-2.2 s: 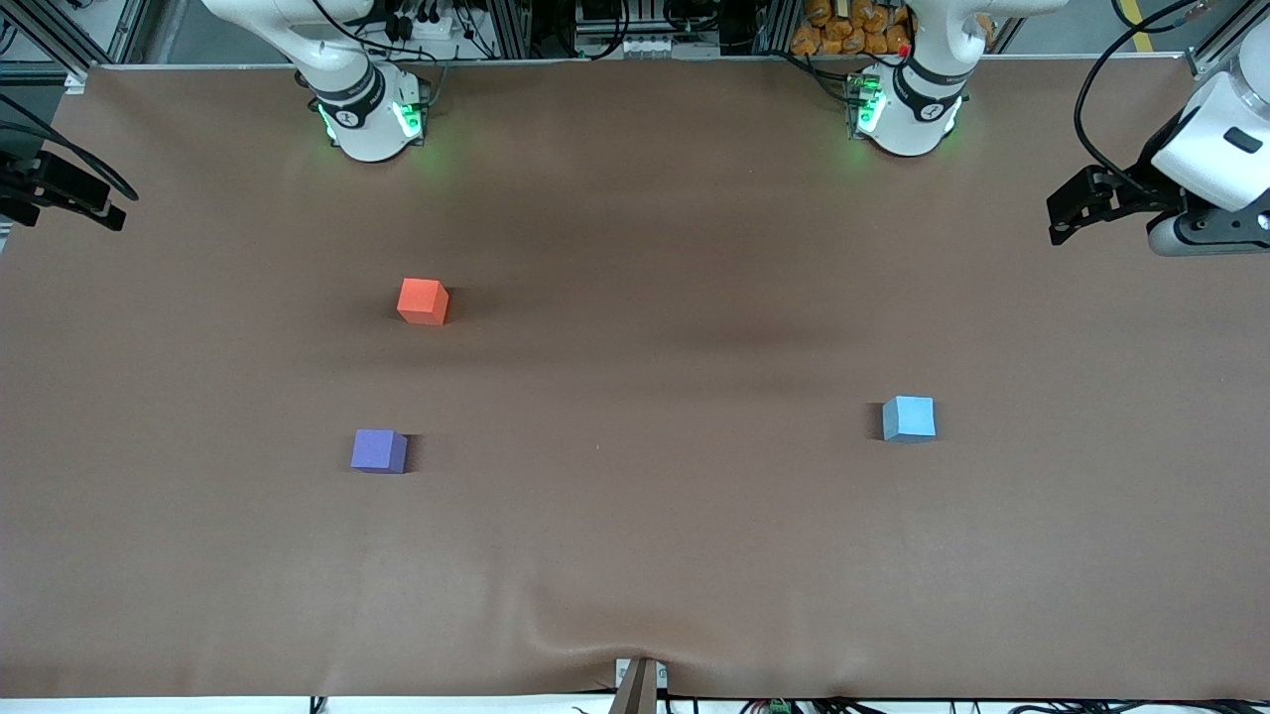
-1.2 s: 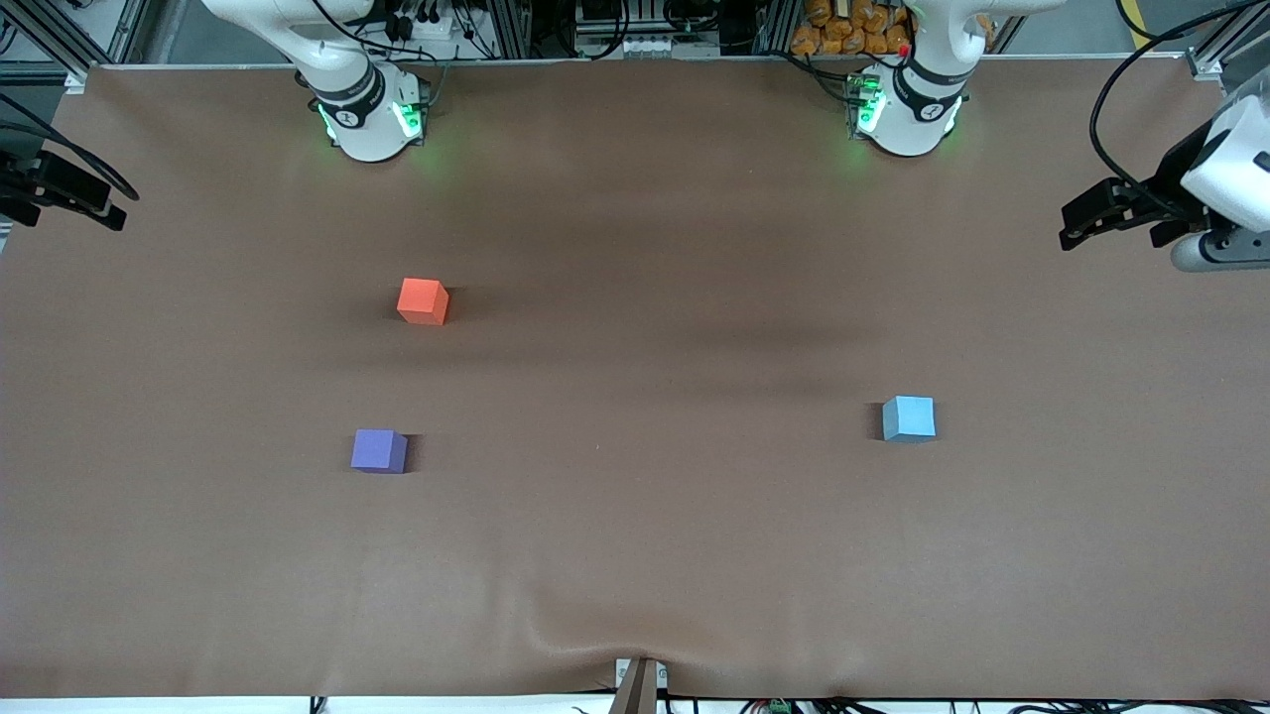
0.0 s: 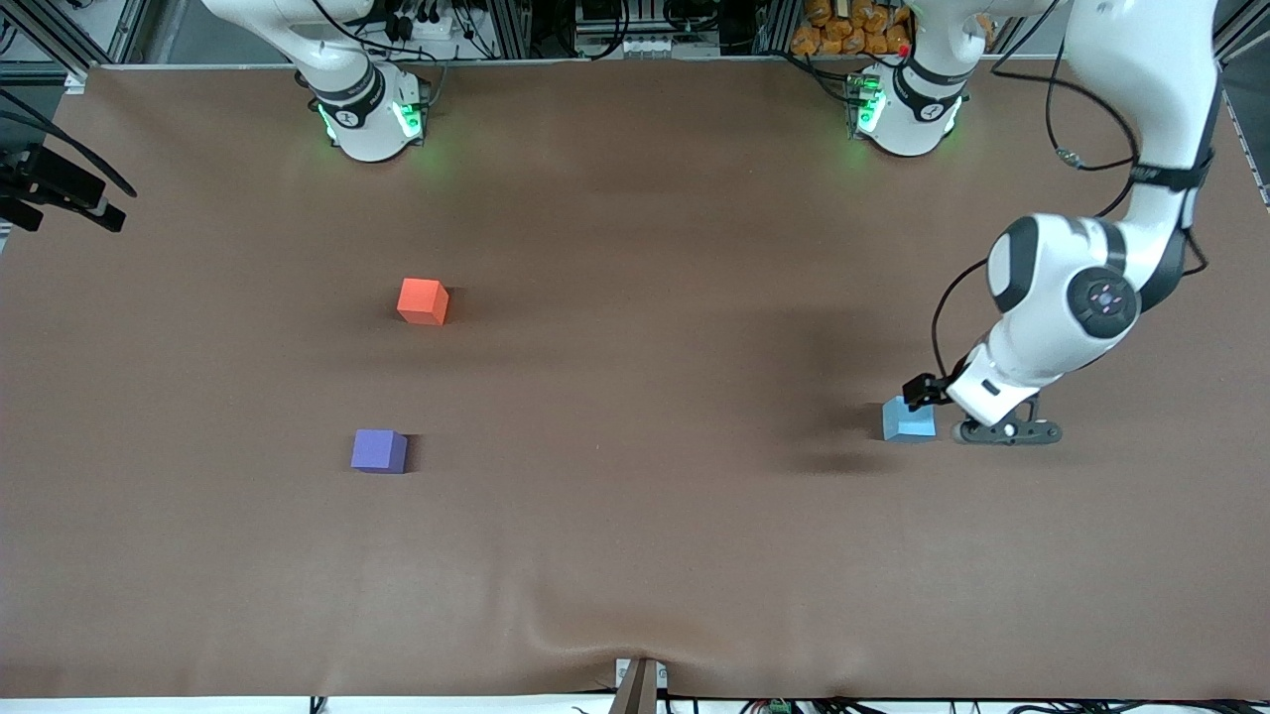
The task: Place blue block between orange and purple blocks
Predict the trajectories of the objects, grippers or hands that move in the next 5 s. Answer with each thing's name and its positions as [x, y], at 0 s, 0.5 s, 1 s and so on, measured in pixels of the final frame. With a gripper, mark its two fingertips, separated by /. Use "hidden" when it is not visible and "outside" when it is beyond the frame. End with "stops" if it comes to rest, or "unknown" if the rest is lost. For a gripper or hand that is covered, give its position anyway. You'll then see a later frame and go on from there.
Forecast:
light blue block: [909, 418] [909, 418] [909, 418] [869, 421] [819, 417] [752, 399] hidden hidden hidden hidden [603, 367]
robot's left gripper: [913, 408]/[970, 408] [895, 415]/[949, 416] [889, 416]/[939, 417] [887, 419]/[917, 424] [811, 410]/[842, 419] [724, 381]/[757, 389] [637, 366]/[669, 371] [606, 361]/[636, 364] [585, 357]/[614, 359] [579, 360]/[623, 363] [607, 383]/[669, 380]

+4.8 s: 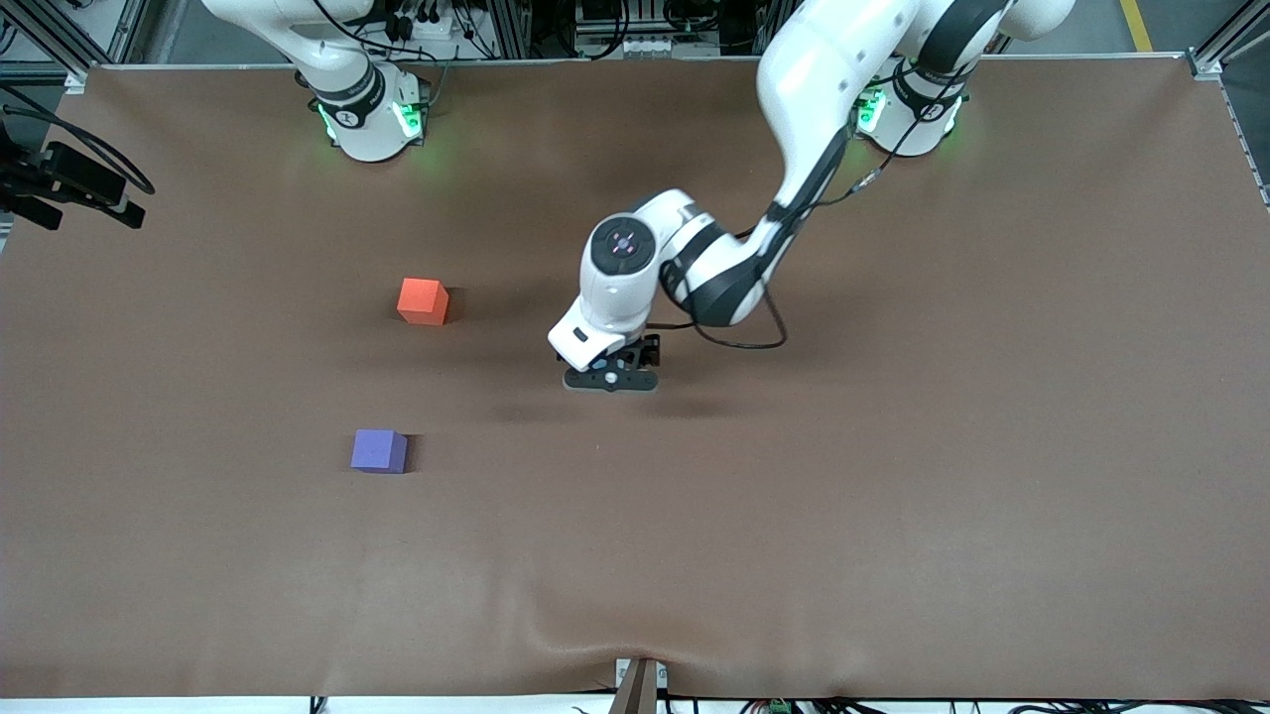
robot's left gripper: [578, 365]/[633, 367] [738, 404]/[805, 387] [967, 410]/[1042, 397] [1067, 365]/[1149, 357] [1108, 334]/[1191, 323] [1119, 322]/[1202, 310] [1114, 289]/[1196, 276] [1112, 278]/[1194, 266] [1090, 281]/[1172, 271] [1036, 274]/[1119, 271] [1042, 276]/[1125, 273]
robot's right gripper: [62, 222]/[138, 220] [74, 225]/[150, 222] [83, 230]/[159, 225] [114, 240]/[190, 239] [240, 274]/[313, 275] [399, 315]/[468, 312] [509, 345]/[569, 337] [567, 369]/[620, 364] [568, 369]/[620, 365] [580, 363]/[631, 361] [592, 370]/[624, 373]

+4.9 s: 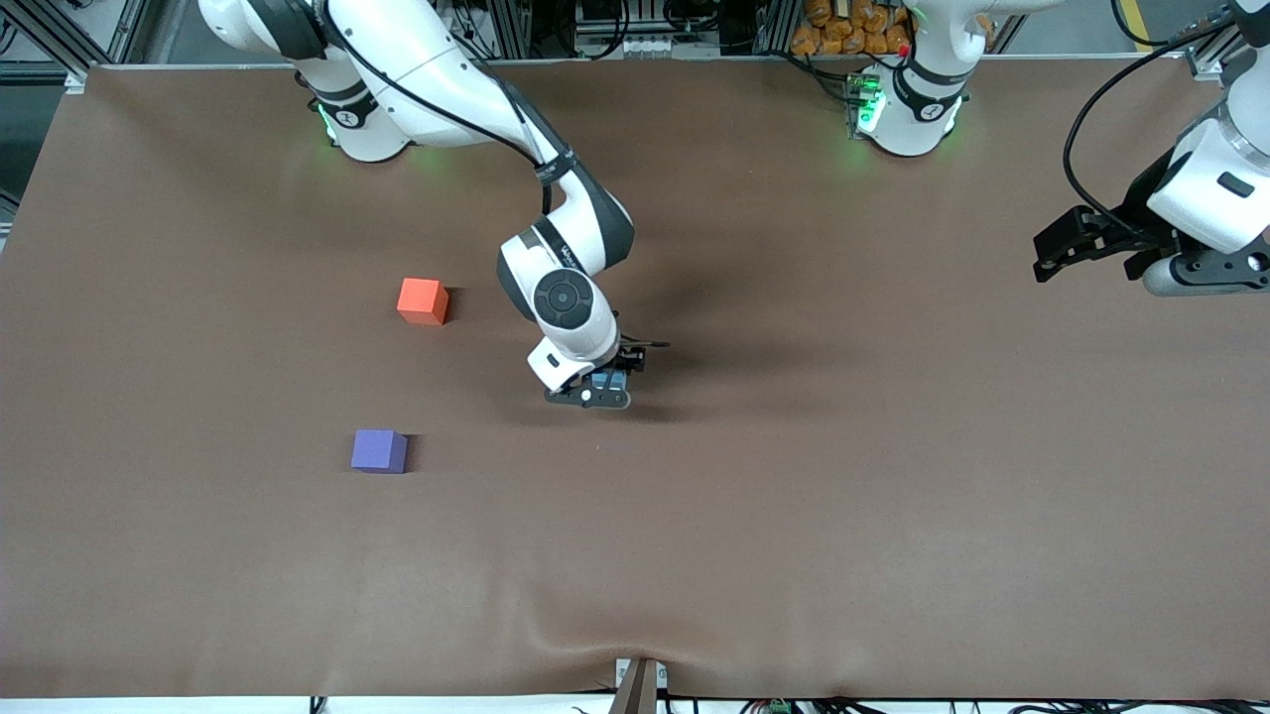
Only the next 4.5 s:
light blue block: [603, 367] [516, 373] [430, 379] [410, 366] [401, 372] stops
robot's left gripper: [1041, 276]/[1124, 272] [1056, 279]/[1139, 274] [1065, 280]/[1147, 274] [1070, 279]/[1153, 273] stops
robot's right gripper: [588, 367]/[628, 369] [564, 378]/[595, 382] [414, 378]/[447, 379] [393, 361]/[421, 363] [385, 366]/[413, 368] [372, 371]/[418, 375] [325, 385]/[376, 391] [196, 347]/[251, 350] [64, 280]/[140, 279] [29, 233]/[108, 232]

